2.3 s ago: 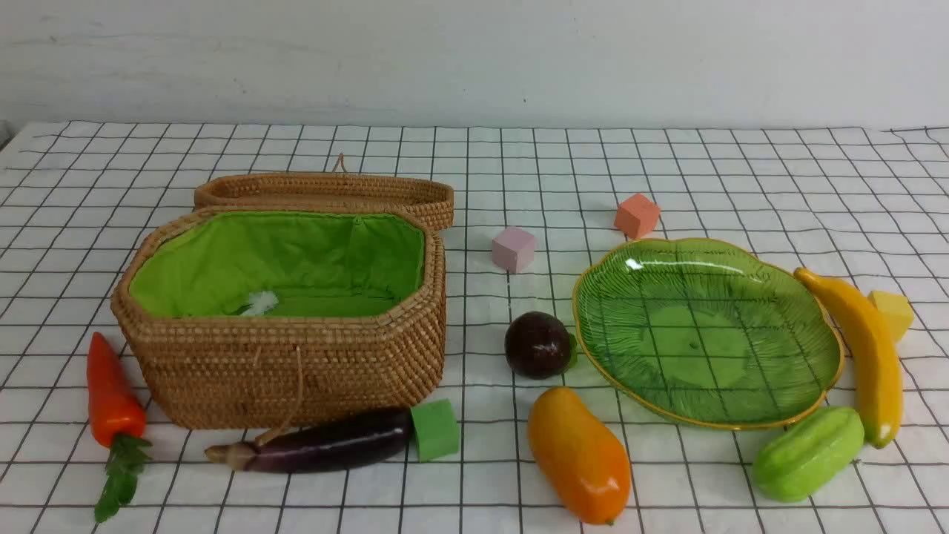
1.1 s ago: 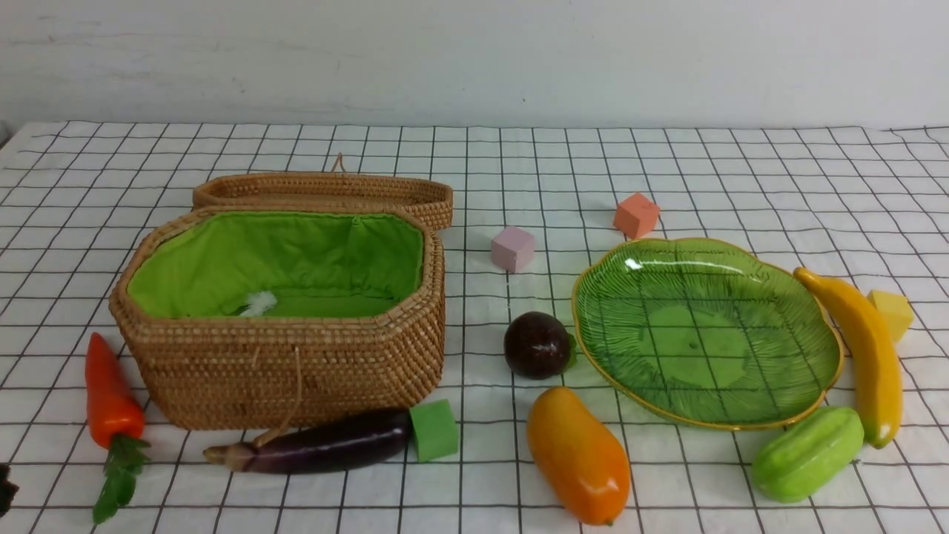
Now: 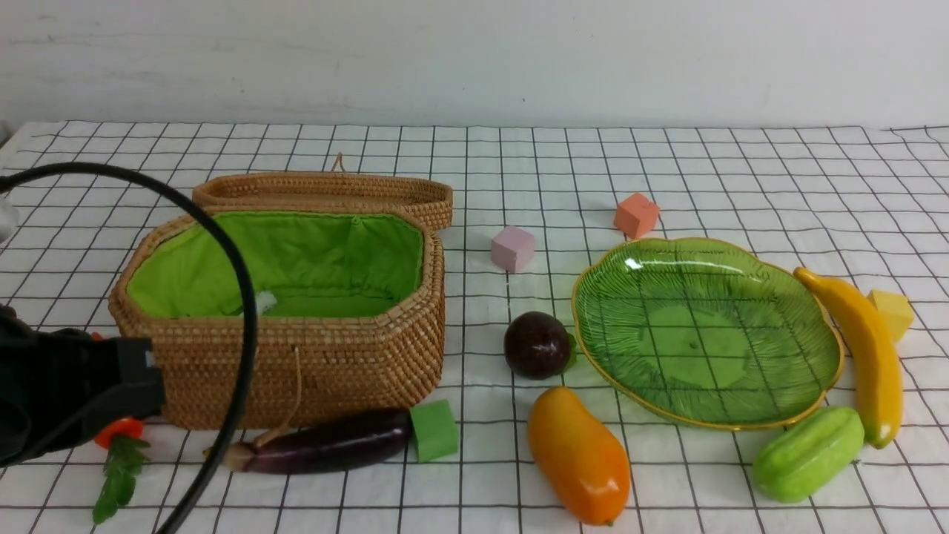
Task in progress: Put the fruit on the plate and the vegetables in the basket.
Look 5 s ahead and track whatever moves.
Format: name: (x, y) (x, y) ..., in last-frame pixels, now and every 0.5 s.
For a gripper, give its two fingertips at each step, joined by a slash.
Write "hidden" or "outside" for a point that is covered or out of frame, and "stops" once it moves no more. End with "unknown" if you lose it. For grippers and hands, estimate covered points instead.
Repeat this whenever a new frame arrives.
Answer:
orange carrot with leaves: (117, 420) (117, 420) (117, 420) (117, 420) (117, 420) (112, 422) (105, 432) (109, 395) (403, 319) (630, 254) (457, 224)
robot's left gripper: (150, 393)/(150, 393) (77, 434)/(77, 434) (46, 421)/(46, 421) (44, 443)/(44, 443) (72, 443)/(113, 423) (73, 436)/(136, 407) (88, 444)/(136, 423) (30, 442)/(90, 418) (391, 311)/(442, 335) (637, 278)/(669, 311) (404, 192)/(428, 231)

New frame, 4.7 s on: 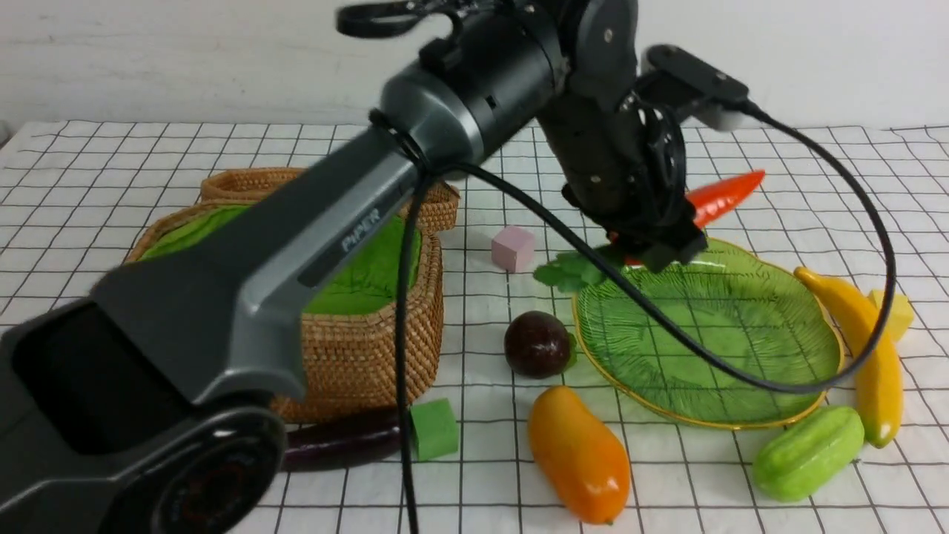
orange carrot with leaves: (652, 231) (326, 220) (304, 292) (318, 301) (329, 309) stops
purple eggplant: (314, 444) (314, 444) (314, 444) (314, 444) (316, 443) (323, 441) (328, 439) (328, 439) (329, 440) (333, 441) (337, 442)
green cube: (434, 430) (434, 430) (434, 430) (434, 430) (436, 430) (442, 427) (446, 426) (446, 426) (449, 425) stops
robot's left gripper: (626, 225)/(661, 255) (299, 212)/(317, 249) (268, 194)/(290, 253) (325, 215)/(325, 215) (300, 472)/(305, 486) (309, 452)/(321, 515) (309, 486)/outside (343, 427)/(361, 484) (359, 432)/(376, 490) (376, 426)/(392, 483) outside

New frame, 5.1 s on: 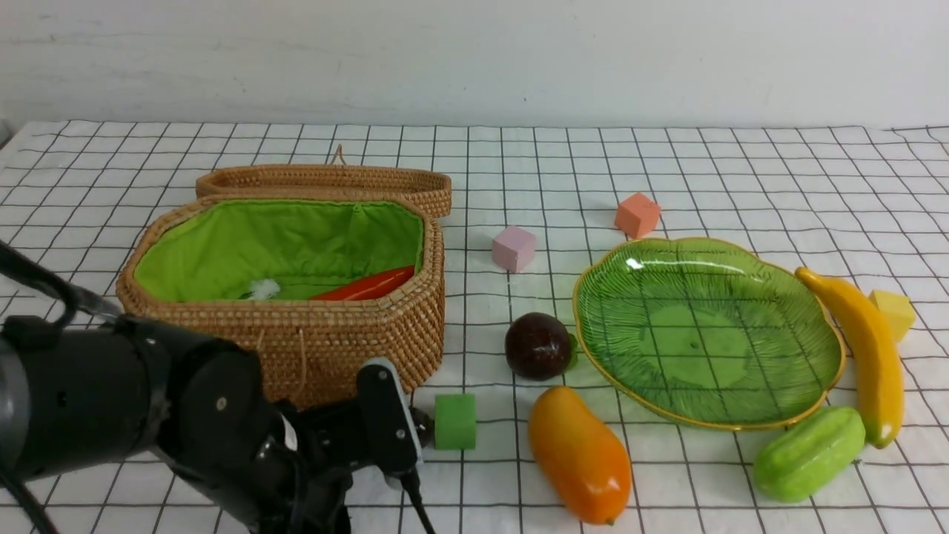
purple eggplant: (338, 442) (338, 451) (353, 472) (314, 382) (254, 236) (253, 288) stops
orange mango: (580, 455) (580, 455) (580, 455) (580, 455) (580, 455) (580, 455) (580, 455) (580, 455) (580, 455) (580, 456) (598, 436)
robot's left gripper: (341, 533)/outside (329, 440)/(352, 508) (332, 481)/(347, 533) (285, 454)/(300, 498) (226, 238)/(248, 270) (204, 200)/(247, 270) (352, 271)/(352, 271) (224, 425)/(224, 425) (158, 465)/(158, 465) (178, 467)/(178, 467) (178, 470)/(178, 470)
robot's right gripper: outside outside outside outside outside outside outside (847, 361)/(868, 360) (618, 399)/(643, 389) (540, 454)/(610, 428) (540, 473)/(601, 450)

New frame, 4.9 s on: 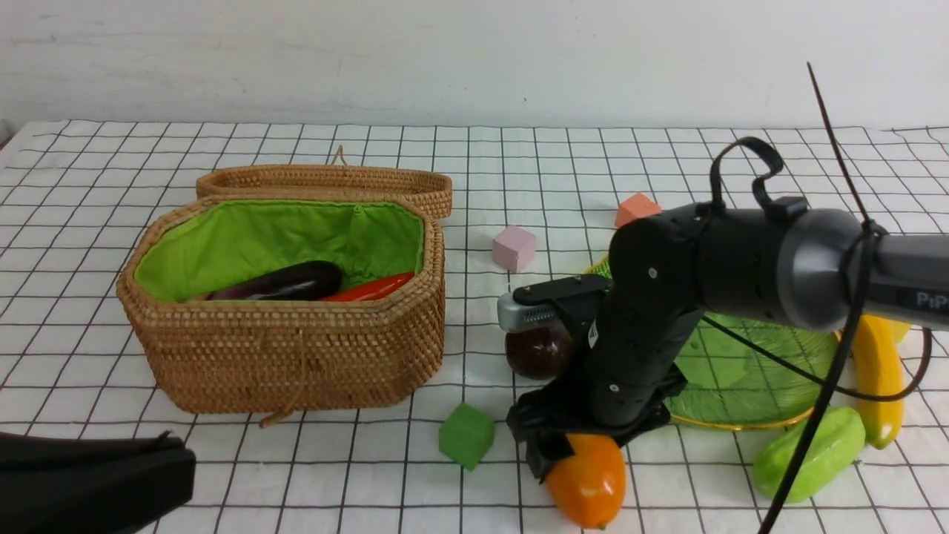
orange mango: (580, 460) (670, 341) (722, 300) (715, 311) (715, 311) (715, 311) (715, 311) (715, 311) (715, 311) (704, 308) (704, 308)
dark purple mangosteen: (538, 344) (538, 344) (538, 344) (538, 344) (538, 344) (538, 344) (535, 344) (571, 224) (796, 316) (769, 342) (766, 348)
robot's left gripper: (178, 469)/(178, 469) (167, 388)/(167, 388) (164, 376)/(164, 376) (172, 414)/(172, 414) (179, 469)/(179, 469) (179, 478)/(179, 478) (180, 479)/(180, 479) (185, 492)/(185, 492) (215, 532)/(215, 532) outside outside
robot's right gripper: (537, 470)/(598, 447) (619, 344)/(687, 326) (677, 295)/(742, 289) (680, 222)/(725, 201) (542, 338)/(541, 274) (541, 369)/(537, 303) (538, 386)/(534, 328) (572, 264)/(609, 216) (755, 334)/(824, 330) (766, 322)/(842, 320) (872, 416)/(917, 429)

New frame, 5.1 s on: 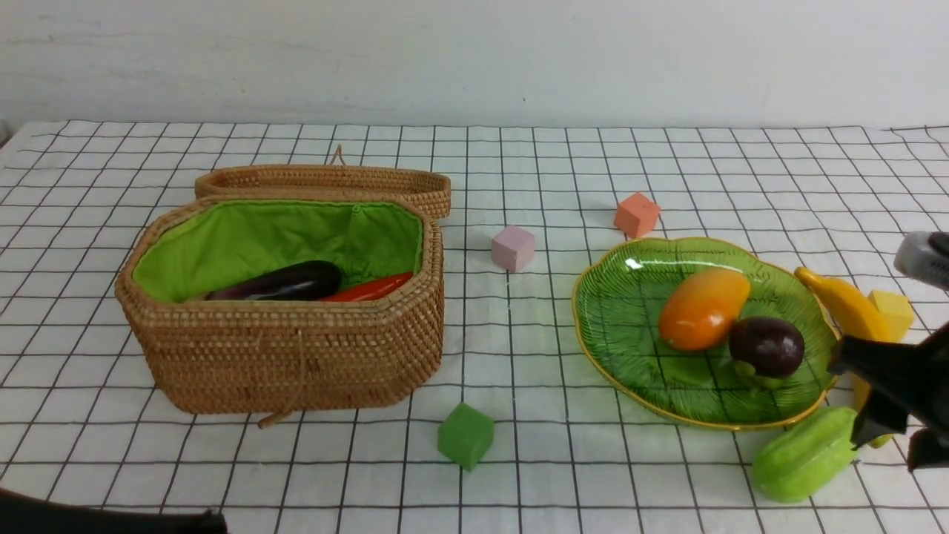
green cucumber: (808, 454) (816, 462) (824, 470) (867, 493) (870, 494) (812, 454) (453, 188) (349, 205) (317, 276) stops
robot's left gripper: outside outside outside outside outside outside (115, 413)/(117, 414) (49, 379)/(52, 380) (170, 435)/(172, 437) (238, 521)/(240, 527) (239, 521)/(240, 527)
robot's right gripper: (847, 431)/(904, 453) (780, 436)/(865, 473) (781, 441)/(857, 473) (849, 477)/(927, 497) (832, 484)/(913, 509) (860, 510)/(933, 526) (425, 182)/(477, 166) (242, 219)/(300, 173) (572, 76)/(586, 67) (928, 347)/outside (867, 370)/(915, 382)

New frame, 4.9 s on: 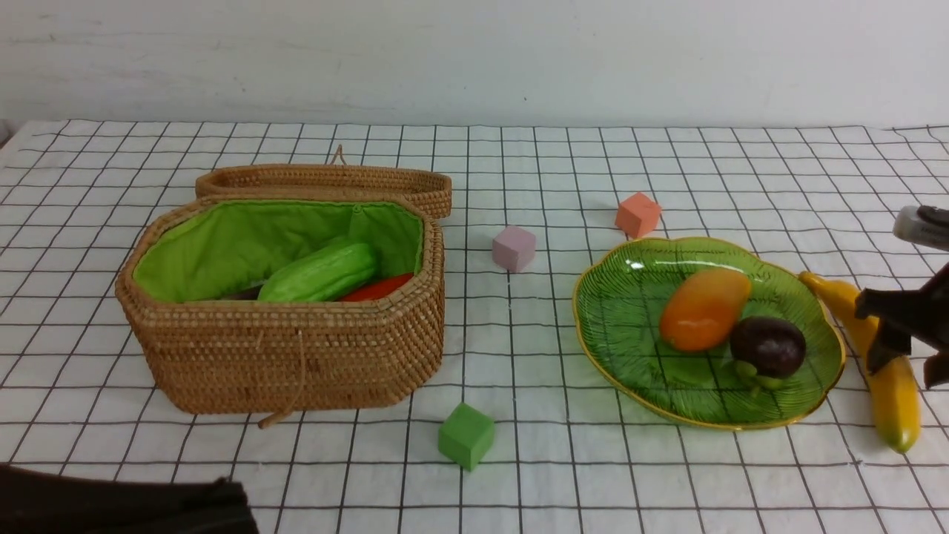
orange mango: (704, 309) (700, 310) (685, 317) (687, 316) (691, 309) stops
yellow banana: (879, 355) (875, 338) (802, 237) (679, 316) (664, 354) (674, 361) stops
robot's left gripper: (239, 521)/(240, 527) (239, 522)/(240, 528) (236, 507)/(238, 514) (234, 510)/(236, 519) (132, 477)/(132, 477) (90, 499)/(90, 500) (123, 529)/(123, 529) (122, 528)/(122, 528) (122, 528)/(123, 529) (122, 528)/(124, 530) (98, 502)/(98, 502)
robot's right gripper: (866, 364)/(919, 377) (868, 372)/(906, 381) (736, 255)/(771, 263) (659, 310)/(705, 313) (929, 289)/outside outside outside outside outside stops

